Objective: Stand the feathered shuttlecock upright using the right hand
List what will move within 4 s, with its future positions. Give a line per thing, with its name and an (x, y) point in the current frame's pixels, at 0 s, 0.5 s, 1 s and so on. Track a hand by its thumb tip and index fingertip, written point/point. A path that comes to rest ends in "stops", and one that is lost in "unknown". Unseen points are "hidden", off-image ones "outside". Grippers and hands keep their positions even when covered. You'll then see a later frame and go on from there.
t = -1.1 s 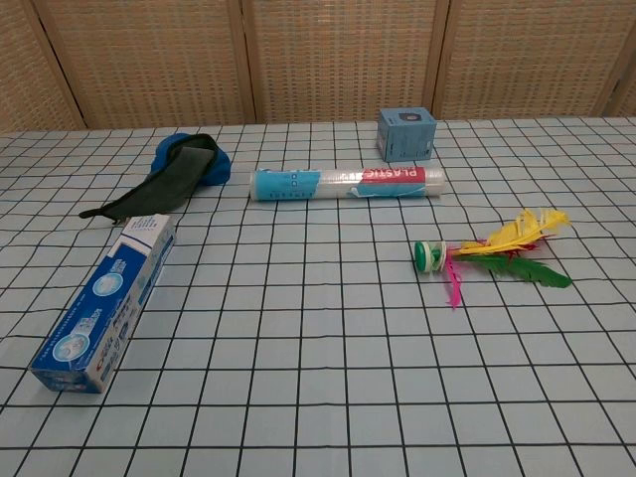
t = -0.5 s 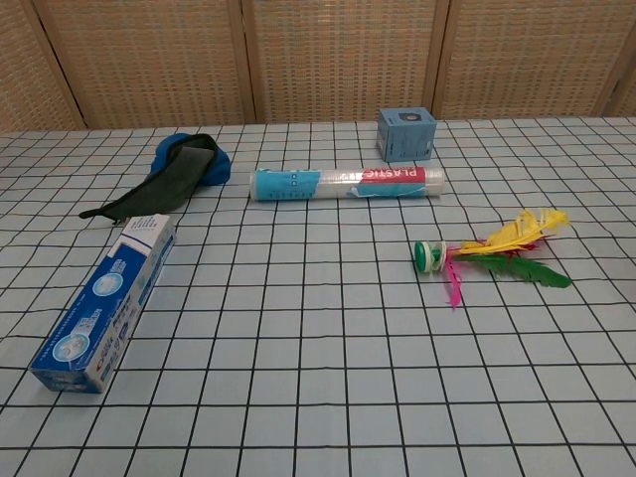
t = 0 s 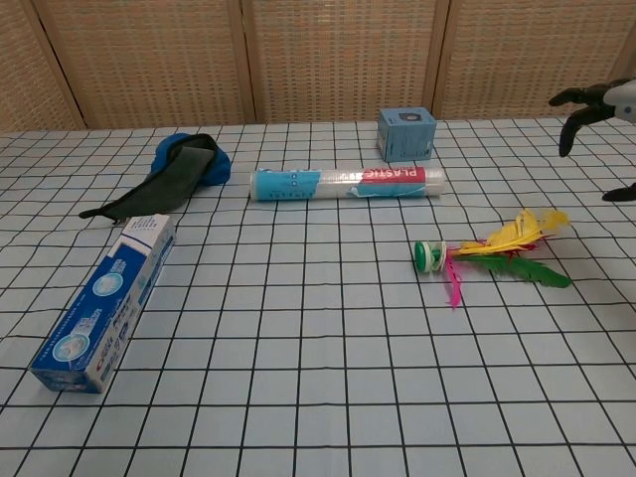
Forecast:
colorful feathered shuttlecock: (493, 253) (493, 253) (493, 253) (492, 248) (501, 215) (539, 186) (557, 188) (562, 184) (562, 184)
five-fingered robot hand: (603, 198)/(563, 155) (539, 221)/(511, 201) (543, 234)/(522, 218) (542, 224)/(525, 204) (551, 176)/(542, 163) (565, 146)/(553, 131) (571, 156)/(551, 131) (618, 133)/(601, 94) outside

